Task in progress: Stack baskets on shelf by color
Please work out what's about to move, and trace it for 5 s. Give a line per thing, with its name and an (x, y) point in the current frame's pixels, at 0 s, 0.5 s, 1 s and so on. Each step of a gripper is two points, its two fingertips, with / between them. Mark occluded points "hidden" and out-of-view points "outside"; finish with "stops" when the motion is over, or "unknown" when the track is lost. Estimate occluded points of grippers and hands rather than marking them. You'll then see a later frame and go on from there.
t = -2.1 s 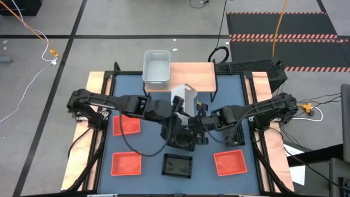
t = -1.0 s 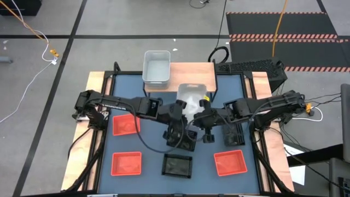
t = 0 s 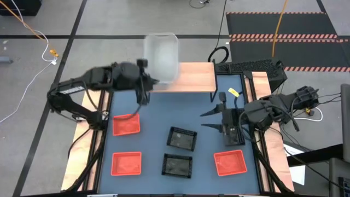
light grey plastic basket: (161, 58) (159, 58) (156, 58) (155, 61) (156, 65) stops
robot's left gripper: (159, 79)/(159, 79) (153, 70)/(153, 70) (149, 76)/(149, 76) (151, 75)/(151, 76) (153, 73)/(153, 78) (165, 83)/(164, 90) (197, 113)/(195, 118) (204, 121)/(203, 126) (213, 125)/(212, 130) (215, 129)/(214, 133) (214, 129)/(213, 134)
robot's right gripper: (201, 122)/(200, 114) (199, 123)/(199, 116) (200, 123)/(199, 116) (200, 123)/(200, 116) (201, 121)/(201, 114) (212, 121)/(213, 116) (221, 129)/(222, 125) (231, 134)/(233, 130) (239, 137)/(240, 135) (233, 135)/(233, 133) (241, 145)/(240, 142)

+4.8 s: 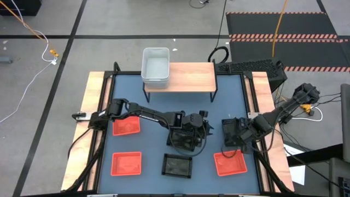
black slotted basket: (233, 132) (233, 132) (233, 132) (230, 129) (225, 124) (220, 119) (219, 118) (214, 121) (213, 122) (210, 119) (206, 113)
robot's right gripper: (239, 142)/(239, 139) (242, 147)/(242, 144) (241, 147)/(241, 144) (241, 146)/(241, 145) (233, 139)/(233, 139) (221, 134)/(221, 134) (220, 131)/(220, 131) (219, 136)/(219, 136) (217, 137)/(217, 137) (214, 136)/(214, 136) (214, 136)/(214, 135)

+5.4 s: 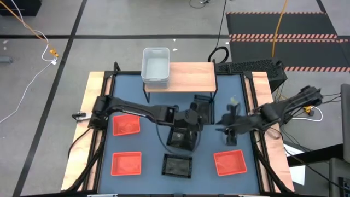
black slotted basket: (203, 109) (191, 85) (185, 76) (183, 76) stops
robot's left gripper: (204, 123)/(204, 123) (194, 95)/(194, 96) (187, 88)/(187, 89) (183, 83)/(183, 88) (178, 81)/(178, 88) (170, 98)/(170, 105) (167, 105)/(167, 111) (167, 102)/(167, 109) (178, 124)/(176, 130) (171, 137)/(166, 140) (173, 133)/(167, 134)
robot's right gripper: (214, 130)/(215, 125) (213, 113)/(214, 108) (211, 118)/(212, 113) (211, 117)/(212, 113) (208, 93)/(210, 89) (200, 74)/(201, 73) (191, 75)/(192, 74) (190, 70)/(191, 70) (198, 72)/(199, 71) (200, 93)/(201, 90) (199, 96)/(200, 92)

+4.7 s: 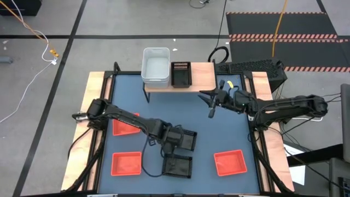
black slotted basket: (182, 138) (182, 138) (187, 131) (197, 116) (194, 107) (203, 126) (206, 131) stops
robot's left gripper: (173, 135)/(167, 137) (173, 133)/(167, 133) (174, 134)/(173, 134) (184, 121)/(184, 121) (186, 72)/(186, 73) (189, 89)/(189, 89) (191, 123)/(189, 129) (169, 156)/(162, 160) (167, 159)/(162, 160) (171, 157)/(170, 158) (173, 157)/(169, 159)
robot's right gripper: (198, 94)/(199, 91) (199, 96)/(200, 93) (200, 98)/(201, 94) (212, 89)/(214, 86) (215, 87)/(217, 84) (217, 85)/(220, 82) (217, 88)/(220, 85) stops

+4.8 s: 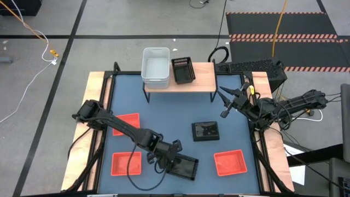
black slotted basket: (182, 166) (182, 164) (189, 149) (194, 111) (193, 66) (189, 67) (185, 68) stops
robot's left gripper: (173, 156)/(171, 157) (173, 157)/(167, 158) (173, 156)/(172, 156) (186, 119)/(186, 119) (186, 77)/(187, 77) (187, 76)/(187, 77) (180, 74)/(180, 75) (177, 74)/(178, 79) (184, 92)/(183, 96) (194, 132)/(191, 138) (196, 126)/(193, 140)
robot's right gripper: (218, 90)/(220, 87) (218, 90)/(220, 87) (218, 90)/(220, 87) (218, 90)/(221, 86) (216, 92)/(219, 89) (217, 92)/(219, 88) (216, 92)/(219, 89) (216, 92)/(219, 89) (216, 92)/(219, 89) (209, 106)/(211, 100) (213, 130)/(214, 122)

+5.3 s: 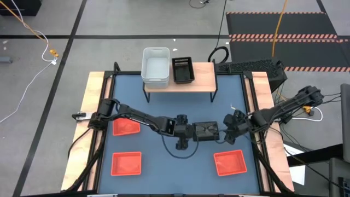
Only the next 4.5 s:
black slotted basket: (206, 131) (205, 132) (204, 131) (203, 126) (205, 126) (198, 128) (194, 130) stops
robot's left gripper: (189, 126)/(189, 139) (189, 122)/(190, 128) (192, 128)/(192, 129) (194, 121)/(194, 121) (210, 125)/(210, 125) (210, 122)/(210, 122) (192, 118)/(192, 119) (181, 126)/(179, 128) (185, 129)/(180, 132) (186, 127)/(180, 128)
robot's right gripper: (222, 131)/(225, 126) (219, 126)/(222, 123) (214, 126)/(214, 125) (211, 120)/(211, 120) (208, 118)/(208, 118) (205, 121)/(205, 121) (209, 115)/(209, 115) (209, 117)/(209, 117) (210, 112)/(210, 112) (209, 113)/(209, 113)

